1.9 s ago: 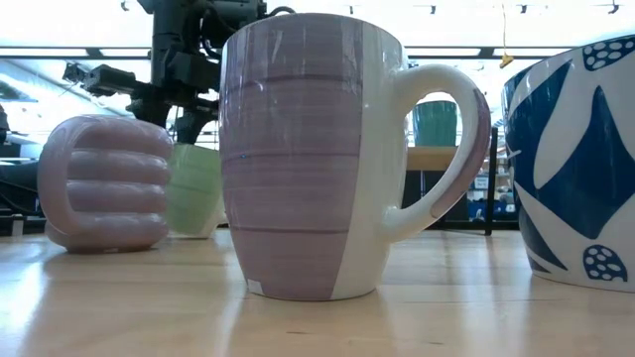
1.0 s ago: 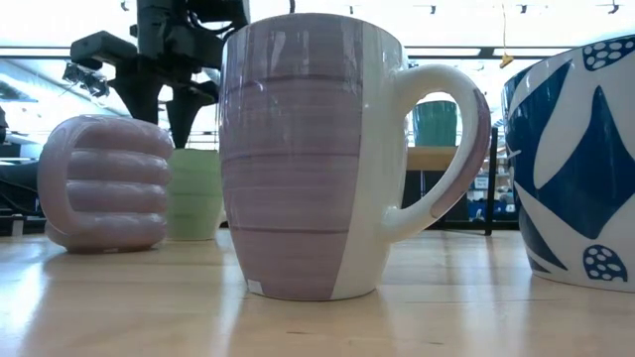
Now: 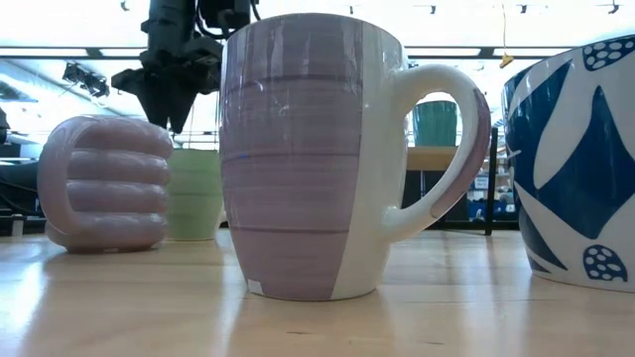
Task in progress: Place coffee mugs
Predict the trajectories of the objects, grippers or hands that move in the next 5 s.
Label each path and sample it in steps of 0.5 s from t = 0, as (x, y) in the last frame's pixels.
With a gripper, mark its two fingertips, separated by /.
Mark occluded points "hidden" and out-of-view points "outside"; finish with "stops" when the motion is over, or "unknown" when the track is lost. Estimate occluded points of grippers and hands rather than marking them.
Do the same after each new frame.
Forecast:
green and white mug: (189, 194) (189, 194) (189, 194) (188, 193) (187, 188) (185, 184) (185, 179) (185, 184) (186, 196) stops
robot's left gripper: (163, 135)/(178, 131) (155, 152)/(175, 150) (152, 170)/(168, 169) (171, 174)/(173, 174) (177, 176)/(178, 176) (178, 177)/(178, 176) (205, 155)/(204, 154) (206, 170)/(204, 170) (210, 175)/(205, 175) (220, 168)/(212, 167) (210, 134)/(206, 130)

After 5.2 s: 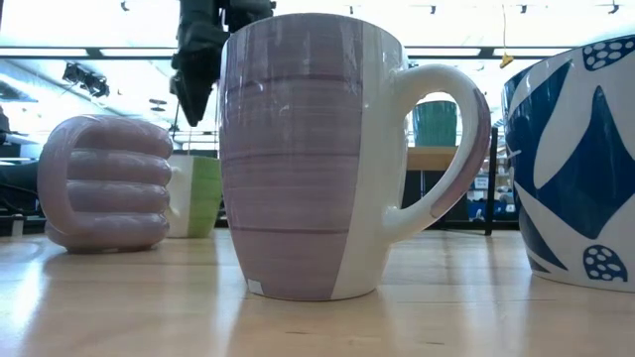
green and white mug: (189, 196) (189, 196) (189, 196) (189, 196) (193, 197) (195, 197) (195, 197) (197, 198) (199, 198) (198, 189) (207, 172)
robot's left gripper: (194, 124)/(199, 118) (179, 110)/(194, 108) (164, 140)/(183, 138) (168, 167)/(189, 166) (166, 168)/(186, 168) (160, 168)/(178, 169) (171, 180)/(188, 180) (174, 180)/(186, 180) (173, 180)/(183, 180) (170, 165)/(179, 165) (180, 150)/(189, 149)

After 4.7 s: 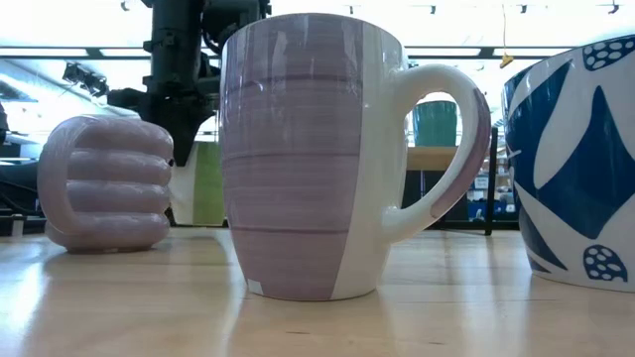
green and white mug: (197, 183) (213, 165) hidden hidden hidden hidden hidden hidden hidden hidden hidden
robot's left gripper: (174, 163)/(182, 162) (186, 144)/(195, 143) (231, 124)/(239, 118) (251, 76)/(259, 71) (279, 69)/(286, 65) (264, 83)/(271, 80) (262, 88)/(269, 86) (263, 102)/(270, 101) stops

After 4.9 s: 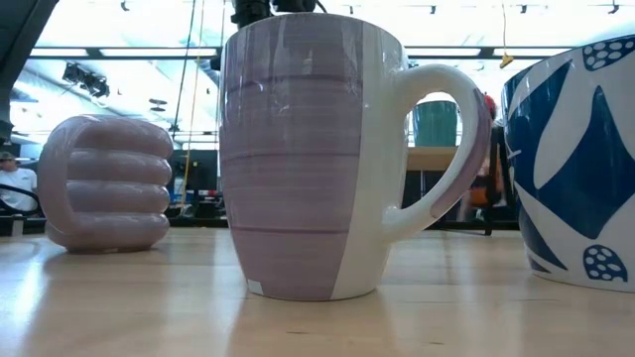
robot's left gripper: (259, 104)/(268, 102) (267, 101)/(276, 98) (280, 97)/(289, 93) (278, 97)/(286, 94) (282, 97)/(295, 92) (281, 95)/(297, 89) (295, 73)/(300, 68) (310, 76)/(311, 73) (310, 81)/(310, 77) (306, 101)/(306, 98) (302, 105)/(303, 103)

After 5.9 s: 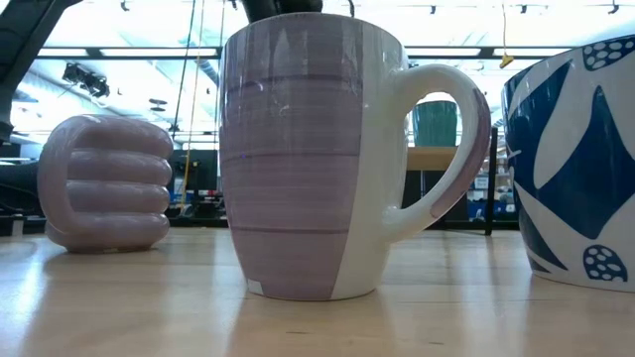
robot's left gripper: (291, 103)/(292, 101) (287, 98)/(288, 96) (289, 97)/(290, 95) (293, 95)/(294, 93) (296, 86)/(297, 84) (300, 48)/(300, 44) (312, 46)/(312, 41) (288, 45)/(289, 39) (255, 68)/(256, 65) (256, 78)/(257, 76) (256, 85)/(256, 83)
robot's right gripper: outside outside outside outside outside outside outside outside (350, 14)/(351, 21) (336, 47)/(337, 52) (334, 90)/(336, 92)

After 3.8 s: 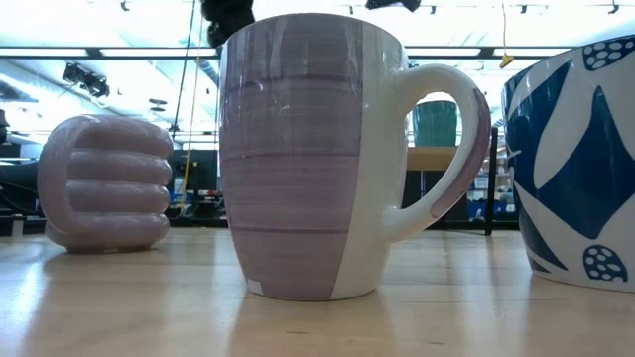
robot's left gripper: (261, 57)/(263, 53) (253, 82)/(254, 79) (255, 82)/(255, 80) (258, 92)/(258, 90) (258, 92)/(258, 89) (264, 89)/(264, 86) (269, 108)/(269, 106) (258, 109)/(257, 107) (264, 109)/(263, 108) (273, 101)/(272, 101) (266, 95)/(265, 94)
robot's right gripper: outside (343, 34)/(345, 41) (335, 69)/(336, 73) (331, 100)/(333, 102) (318, 108)/(320, 110) (314, 104)/(316, 106) (313, 103)/(315, 106) (313, 103)/(315, 105) (313, 103)/(315, 105) (313, 103)/(315, 105) (319, 99)/(321, 102)

